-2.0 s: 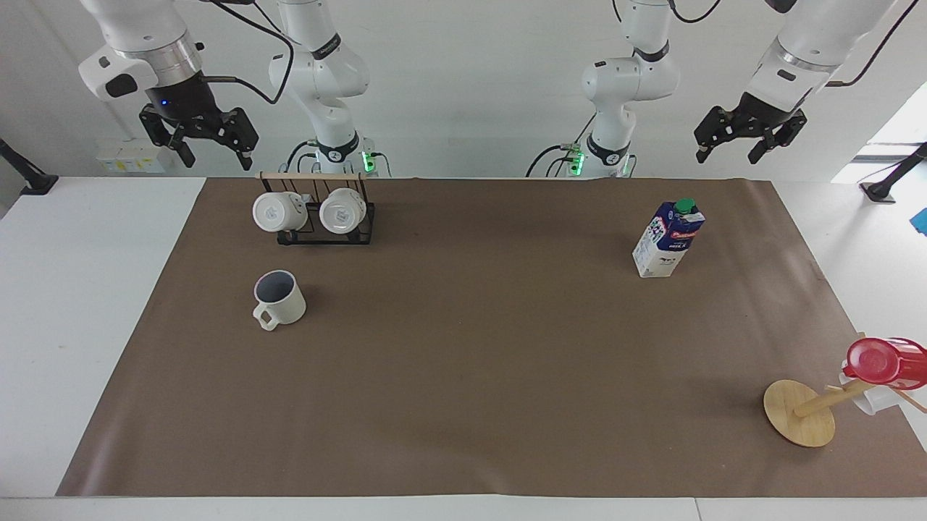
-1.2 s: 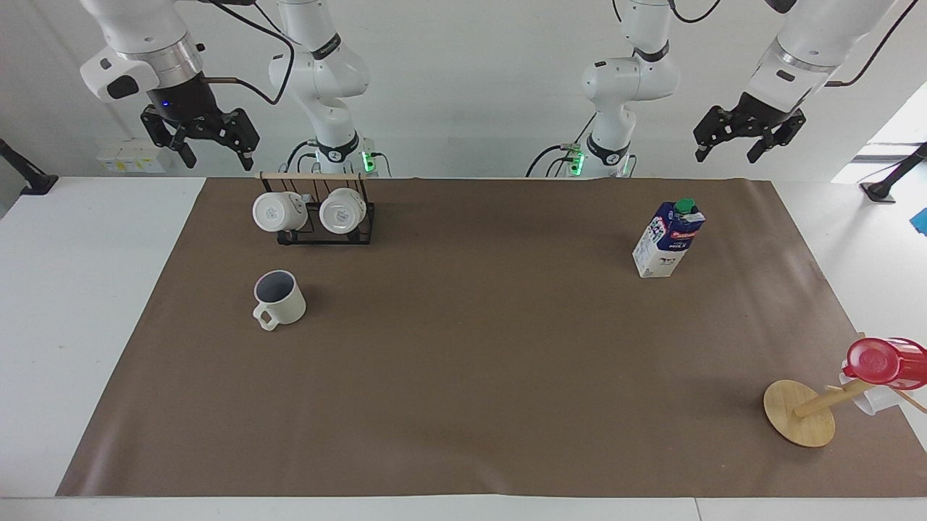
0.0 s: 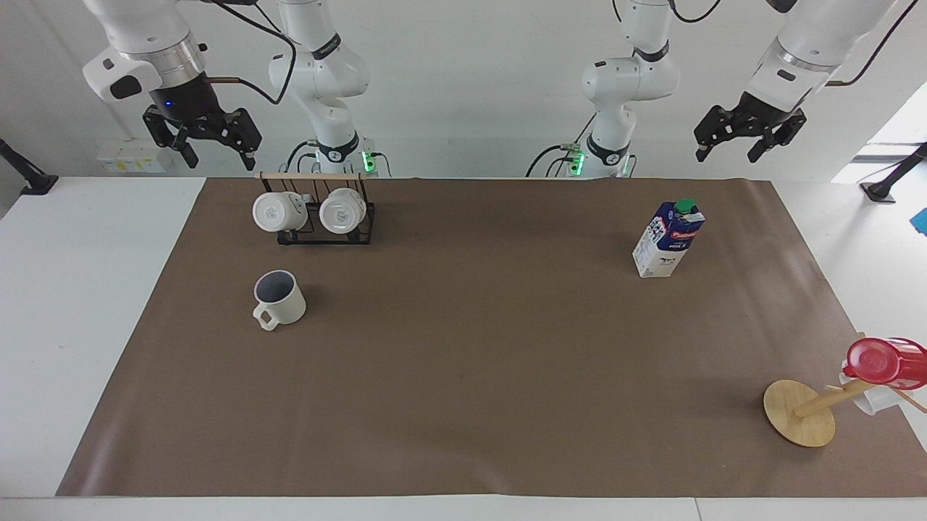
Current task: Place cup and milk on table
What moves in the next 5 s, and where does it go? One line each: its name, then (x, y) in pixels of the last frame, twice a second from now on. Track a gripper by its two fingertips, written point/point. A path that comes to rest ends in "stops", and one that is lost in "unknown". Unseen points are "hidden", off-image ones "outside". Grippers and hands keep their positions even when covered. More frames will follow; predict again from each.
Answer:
robot's right gripper: (196, 164)/(249, 167) (196, 164)/(249, 167) (196, 164)/(249, 167) (197, 164)/(251, 166) (210, 196)/(262, 197) (243, 271)/(289, 267) (270, 295)/(313, 289) (277, 300)/(318, 295) (294, 303)/(304, 302) (293, 310)/(295, 310) (319, 309)/(321, 309)

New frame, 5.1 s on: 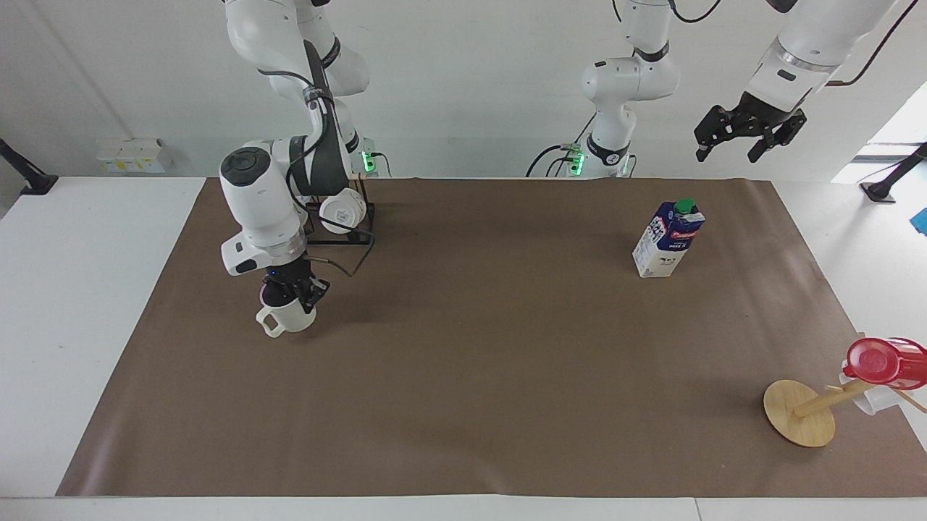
white mug with dark interior: (287, 307) (365, 289) (369, 288) (438, 275) (464, 273) stops
robot's left gripper: (705, 162)/(755, 162) (705, 162)/(755, 162) (705, 162)/(755, 162) (705, 162)/(755, 162) (705, 162)/(755, 162) (696, 170)/(743, 170) (686, 186)/(729, 185) (678, 195)/(720, 194) (674, 210)/(715, 210) (669, 220)/(710, 220) (669, 224)/(705, 224)
robot's right gripper: (327, 308)/(329, 308) (386, 293)/(387, 294) (435, 278)/(437, 279) (478, 279)/(480, 280) (480, 283)/(482, 284) (475, 283)/(477, 284) (471, 281)/(481, 285) (460, 266)/(498, 278) (416, 241)/(459, 251) (350, 239)/(394, 250) (273, 215)/(320, 226)

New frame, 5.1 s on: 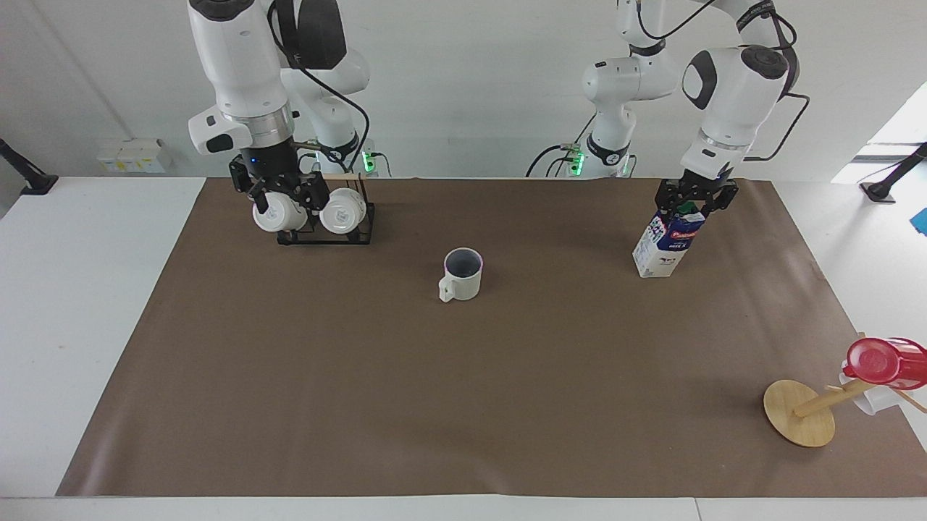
blue and white milk carton: (666, 240) (666, 240) (666, 240) (669, 240) (657, 236) (602, 232) (555, 236) (542, 245) (527, 258) stops
robot's left gripper: (669, 224)/(705, 224) (668, 227)/(700, 227) (672, 228)/(694, 228) (675, 223)/(697, 223) (644, 219)/(666, 218) (598, 216)/(620, 216) (548, 225)/(569, 223) (534, 238)/(555, 236) (524, 243)/(546, 241) (518, 245)/(540, 243) (509, 243)/(548, 239)
robot's right gripper: (267, 212)/(314, 224) (228, 198)/(274, 208) (196, 165)/(243, 176) (195, 159)/(246, 165) (197, 163)/(248, 168) (193, 164)/(244, 170) (191, 167)/(242, 174) (196, 168)/(245, 174) stops

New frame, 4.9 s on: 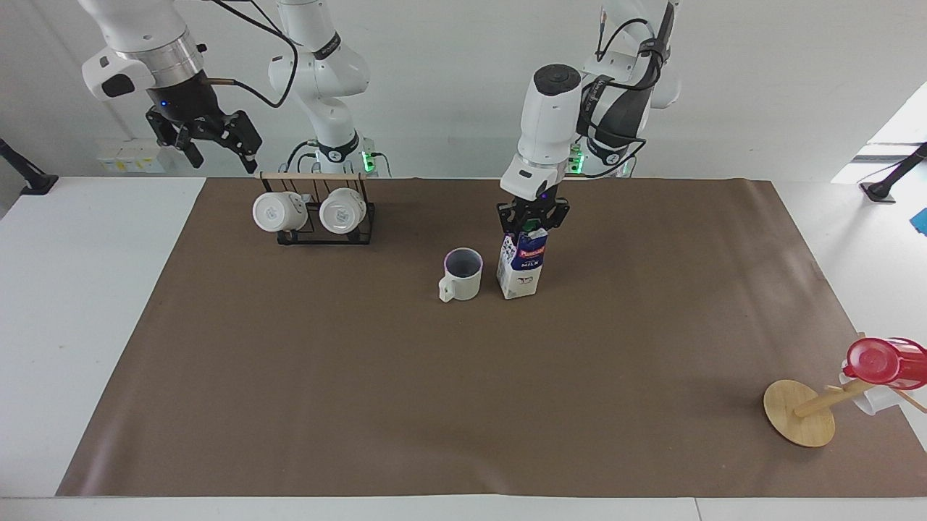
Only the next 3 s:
robot's left gripper: (512, 244)/(545, 241) (510, 236)/(552, 232) (567, 208)/(614, 203) (666, 199)/(715, 194) (694, 192)/(743, 188) stops

